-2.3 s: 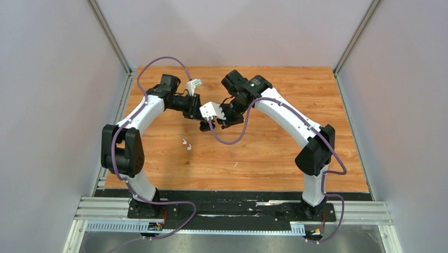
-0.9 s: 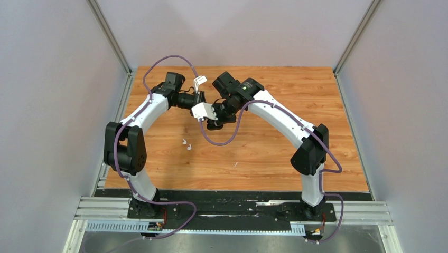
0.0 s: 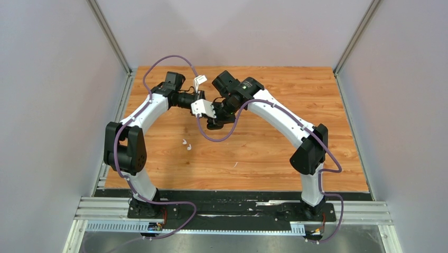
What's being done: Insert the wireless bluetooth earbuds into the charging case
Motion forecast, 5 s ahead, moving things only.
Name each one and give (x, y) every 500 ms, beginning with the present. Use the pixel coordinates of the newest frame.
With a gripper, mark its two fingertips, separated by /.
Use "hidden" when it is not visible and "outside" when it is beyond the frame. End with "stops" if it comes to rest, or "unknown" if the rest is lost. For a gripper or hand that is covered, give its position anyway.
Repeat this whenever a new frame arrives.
black charging case: (215, 124) (215, 124) (215, 124) (216, 124) (216, 123) (216, 118) (216, 115) stops
robot's left gripper: (216, 118)/(217, 118) (216, 118)/(217, 118) (216, 117)/(217, 118) (216, 118)/(217, 118) (217, 117)/(218, 117) (217, 112)/(218, 112) (218, 105)/(218, 106) stops
robot's right gripper: (219, 125)/(219, 125) (221, 126)/(221, 125) (220, 126)/(220, 124) (222, 125)/(221, 120) (230, 116)/(230, 107) (230, 107)/(235, 96) (216, 121)/(219, 104) (213, 119)/(219, 103) (211, 118)/(219, 106) stops

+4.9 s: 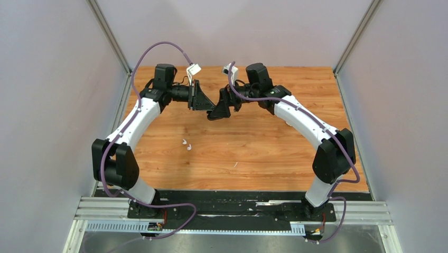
black charging case: (215, 114) (215, 114) (215, 114) (216, 114) (216, 113) (216, 110) (216, 108) (218, 107) stops
robot's right gripper: (211, 114)/(219, 106) (211, 114)/(220, 106) (212, 114)/(221, 106) (214, 114)/(220, 102) (222, 122)/(223, 112) (221, 117)/(222, 114) (221, 114)/(221, 112) (221, 110)/(222, 110) stops

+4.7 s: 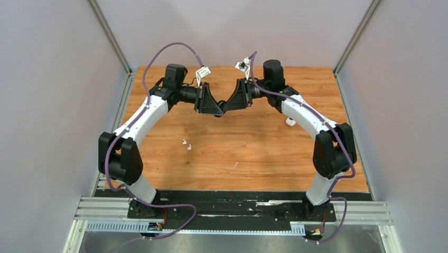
black charging case: (221, 108) (221, 109) (221, 109) (221, 109) (221, 109) (221, 108) (221, 108) (224, 108) (232, 118) (238, 129) (239, 129)
robot's left gripper: (224, 112)/(224, 114) (219, 106)/(220, 109) (218, 105)/(219, 108) (218, 107)/(218, 109) (217, 108)/(217, 112) (217, 109)/(217, 112) (219, 109)/(221, 117) (219, 104)/(227, 120) (183, 95)/(199, 104) (180, 115)/(195, 115) (191, 107)/(205, 108)
robot's right gripper: (224, 108)/(223, 107) (225, 109)/(224, 108) (225, 109)/(225, 108) (225, 110)/(225, 108) (225, 109)/(225, 108) (225, 109)/(225, 108) (224, 107)/(224, 106) (223, 104)/(223, 103) (237, 120)/(239, 121) (237, 126)/(246, 130) (283, 110)/(293, 113)

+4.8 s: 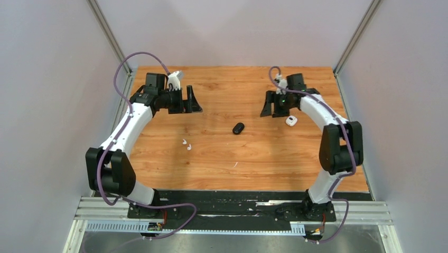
white charging case: (291, 121) (291, 121) (291, 120) (282, 121) (255, 126) (246, 129) (246, 129) (245, 129) (251, 131) (259, 131) (259, 132)
robot's left gripper: (188, 111)/(202, 110) (191, 106)/(205, 107) (190, 111)/(204, 113) (190, 112)/(204, 114) (204, 105)/(214, 107) (214, 105)/(221, 106) (202, 103)/(211, 105) (198, 102)/(207, 106) (198, 103)/(207, 107) (200, 104)/(208, 107) (200, 101)/(209, 104)
robot's right gripper: (262, 115)/(272, 116) (289, 117)/(298, 123) (288, 118)/(296, 124) (283, 117)/(290, 122) (257, 120)/(261, 118) (248, 114)/(255, 107) (244, 125)/(249, 116) (248, 132)/(246, 120) (244, 131)/(245, 126) (263, 128)/(270, 130) (260, 118)/(274, 127)

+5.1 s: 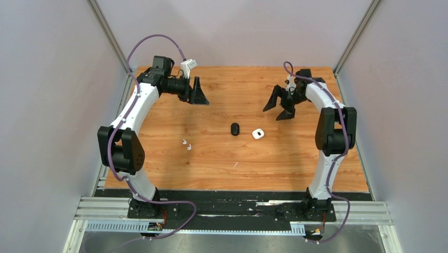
white charging case: (258, 133) (258, 133) (258, 133) (257, 133) (250, 122) (237, 103) (228, 91) (227, 92) (226, 92) (225, 97) (226, 97)
robot's left gripper: (200, 100)/(209, 103) (199, 103)/(207, 107) (198, 105)/(207, 109) (198, 107)/(207, 111) (202, 101)/(210, 104) (222, 86)/(228, 91) (224, 85)/(227, 88) (226, 87)/(226, 87) (225, 94)/(226, 95) (225, 99)/(225, 102) (225, 99)/(225, 102)
robot's right gripper: (263, 111)/(275, 119) (264, 138)/(261, 120) (265, 137)/(259, 126) (261, 138)/(256, 130) (256, 127)/(255, 119) (230, 89)/(232, 79) (226, 91)/(228, 82) (224, 92)/(227, 80) (231, 98)/(235, 84) (228, 104)/(231, 95) (234, 92)/(237, 88)

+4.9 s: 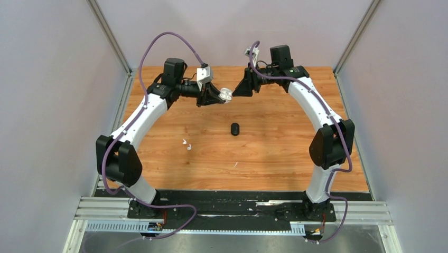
robot's left gripper: (224, 98)/(224, 101) (227, 99)/(227, 102) (229, 98)/(229, 100) (228, 96)/(228, 98) (228, 97)/(228, 98) (229, 96)/(229, 98) (229, 95)/(229, 97) (229, 95)/(229, 96) (222, 87)/(225, 90) (221, 90)/(224, 90) (224, 98)/(226, 98)
robot's right gripper: (233, 94)/(236, 90) (233, 90)/(235, 84) (231, 96)/(231, 90) (229, 92)/(229, 89) (230, 90)/(231, 88) (231, 89)/(231, 87) (231, 90)/(232, 87) (232, 89)/(232, 89) (233, 89)/(233, 89) (229, 98)/(229, 98) (228, 96)/(228, 95)

